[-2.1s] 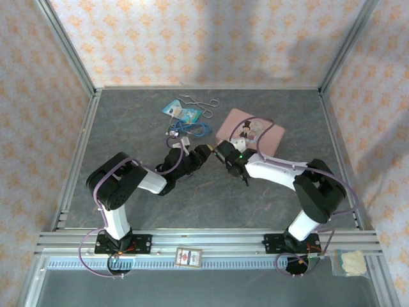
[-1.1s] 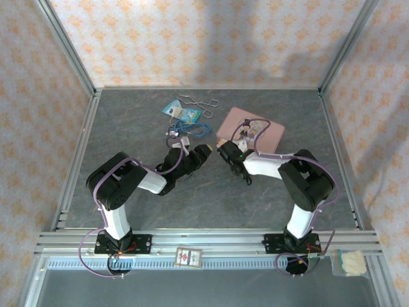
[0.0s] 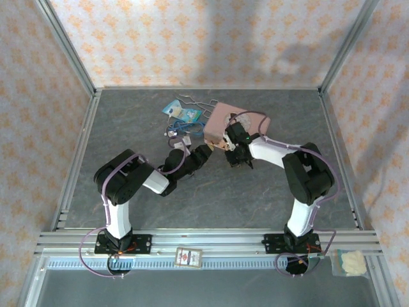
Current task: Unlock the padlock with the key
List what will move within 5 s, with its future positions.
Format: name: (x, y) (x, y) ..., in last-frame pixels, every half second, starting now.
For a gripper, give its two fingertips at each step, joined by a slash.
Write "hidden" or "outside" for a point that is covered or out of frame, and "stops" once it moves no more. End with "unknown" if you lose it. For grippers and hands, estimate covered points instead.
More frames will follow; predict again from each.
pink tin case: (236, 128) (233, 130) (232, 132) (231, 133) (230, 135) (234, 135) (241, 135) (247, 136) stops
brass padlock: hidden (228, 161) (230, 162) (229, 163) (231, 165) (233, 164) (233, 162) (234, 161) hidden hidden (238, 161)
robot's left gripper: (209, 152)/(213, 148) (221, 152)/(225, 148) (225, 153)/(227, 151) (222, 158)/(225, 155) (213, 154)/(217, 151) (212, 147)/(216, 143) (221, 138)/(227, 135) (226, 155)/(235, 157) (224, 159)/(232, 168) (231, 161)/(238, 171) (237, 161)/(239, 165)
robot's right gripper: (234, 159)/(235, 158) (230, 164)/(231, 163) (231, 165)/(232, 165) (229, 167)/(233, 166) (235, 137)/(250, 137) (236, 128)/(249, 129) (250, 135)/(263, 138) (248, 134)/(261, 138) stops

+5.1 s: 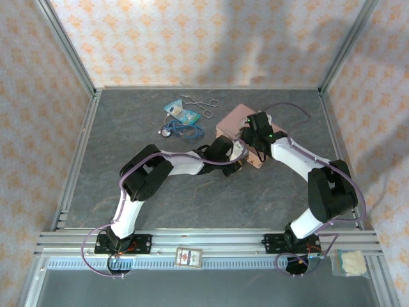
brass padlock: (238, 161) (235, 160) (232, 155) (234, 152) (228, 146) (220, 142) (206, 165) (202, 173) stops
small key: hidden hidden hidden (236, 159) (232, 153) (225, 148) (211, 171) (207, 179) stops
robot's left gripper: (237, 161)/(239, 165) (232, 158)/(234, 160) (231, 155)/(232, 156) (232, 151)/(232, 151) (227, 146)/(227, 146) (218, 142)/(218, 142) (203, 171)/(203, 171) (192, 171)/(203, 169) (140, 133)/(158, 127) (106, 147)/(123, 137) (110, 148)/(128, 141)
robot's right gripper: (246, 135)/(259, 139) (246, 135)/(259, 139) (246, 135)/(259, 139) (246, 135)/(259, 139) (246, 135)/(259, 139) (245, 135)/(259, 139) (242, 123)/(263, 128) (255, 123)/(277, 131) (299, 134)/(319, 148) (298, 137)/(316, 150) (292, 137)/(312, 148)

